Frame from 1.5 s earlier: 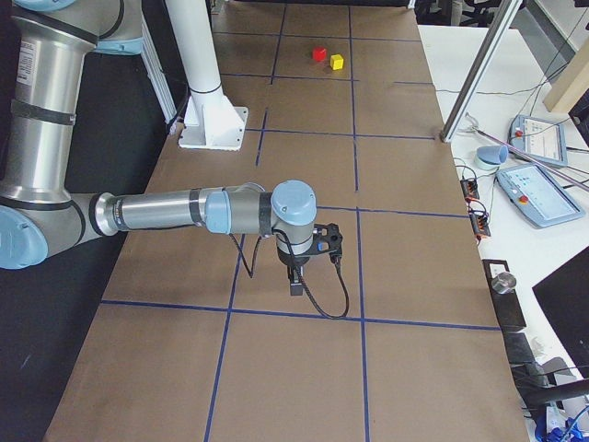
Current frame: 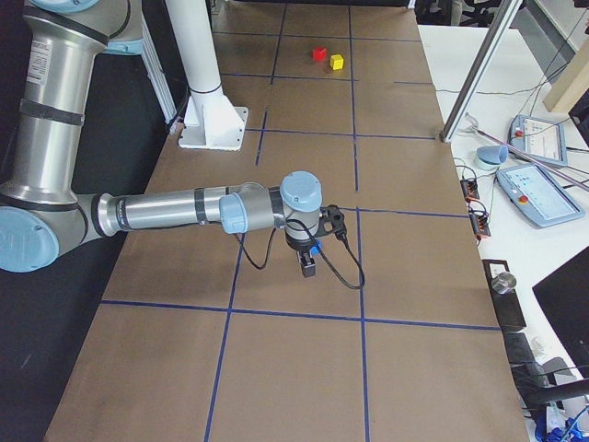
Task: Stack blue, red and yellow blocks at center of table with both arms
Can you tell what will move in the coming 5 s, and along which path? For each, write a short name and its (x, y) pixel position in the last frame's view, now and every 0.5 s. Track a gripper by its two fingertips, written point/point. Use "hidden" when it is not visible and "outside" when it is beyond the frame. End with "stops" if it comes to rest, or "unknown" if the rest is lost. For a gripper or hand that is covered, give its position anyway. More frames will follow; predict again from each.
blue block: (311, 245) (311, 245) (311, 245) (311, 245) (312, 226) (313, 200) (317, 161) (320, 122) (321, 124) (321, 130) (321, 130)
robot's right gripper: (297, 243)/(306, 271) (303, 226)/(317, 249) (308, 223)/(321, 243) (306, 233)/(319, 252) (308, 235)/(316, 246) (313, 188)/(318, 200) (314, 136)/(315, 147) (321, 118)/(321, 128) (322, 121)/(322, 130) (322, 125)/(322, 134) (321, 119)/(323, 132)

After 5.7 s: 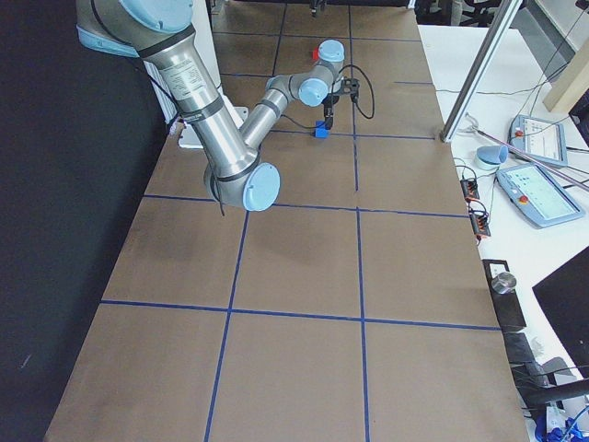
red block: (319, 54) (319, 54) (319, 54) (320, 54) (322, 55) (324, 55) (320, 76) (318, 95) (320, 112) (321, 115) (321, 118)
robot's left gripper: (318, 12)/(310, 17) (321, 31)/(311, 37) (321, 39)/(312, 45) (320, 46)/(312, 53) (319, 50)/(312, 56) (321, 53)/(318, 58) (319, 72)/(319, 75) (315, 96)/(316, 101) (319, 109)/(319, 116) (322, 113)/(321, 121) (321, 114)/(320, 122)
robot's right gripper: (326, 111)/(327, 129) (318, 124)/(318, 143) (316, 127)/(316, 146) (313, 128)/(314, 147) (313, 129)/(314, 147) (313, 129)/(314, 148) (309, 142)/(309, 162) (311, 161)/(312, 182) (311, 167)/(311, 188) stops

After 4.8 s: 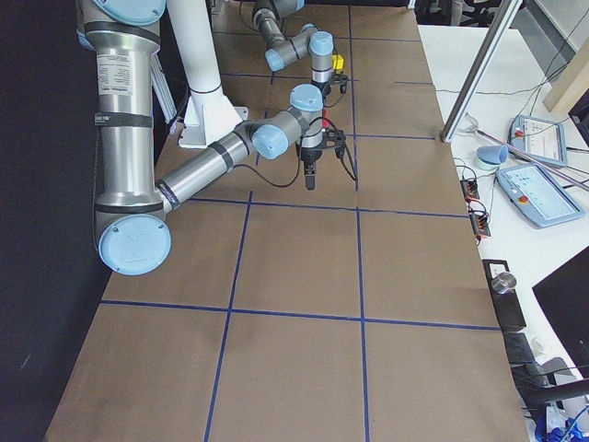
robot's left gripper: (321, 114)/(320, 122) (322, 114)/(321, 122) (322, 114)/(322, 122) (326, 104)/(325, 115) (333, 75)/(332, 84) (336, 52)/(335, 62) (331, 45)/(334, 54) (329, 48)/(333, 57) (329, 51)/(335, 60) (331, 53)/(336, 62) (333, 56)/(338, 65)

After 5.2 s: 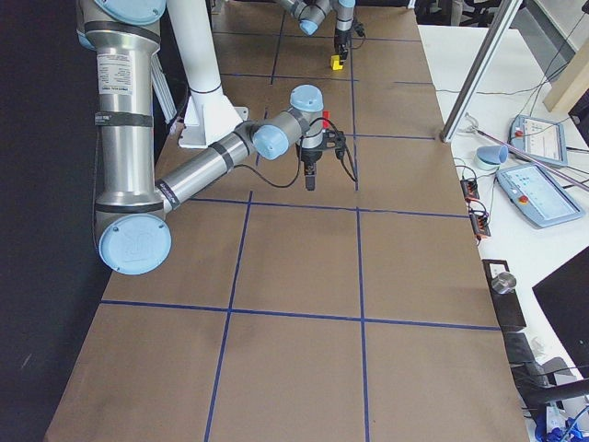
yellow block: (337, 62) (337, 61) (334, 71) (329, 87) (324, 103) (323, 108) stops
robot's left gripper: (333, 57)/(338, 65) (336, 57)/(339, 62) (327, 68)/(328, 73) (323, 90)/(322, 96) (325, 102)/(324, 109) (325, 103)/(325, 111) (325, 103)/(324, 111) (328, 95)/(327, 108) (338, 64)/(337, 74) (336, 20)/(331, 28) outside/(322, 4)
robot's right gripper: (311, 167)/(311, 189) (311, 160)/(311, 182) (310, 158)/(310, 180) (310, 160)/(310, 181) (310, 160)/(311, 182) (310, 160)/(311, 182) (311, 160)/(311, 181) (311, 161)/(311, 182) (314, 172)/(314, 194) (316, 204)/(319, 229) (310, 245)/(314, 274)

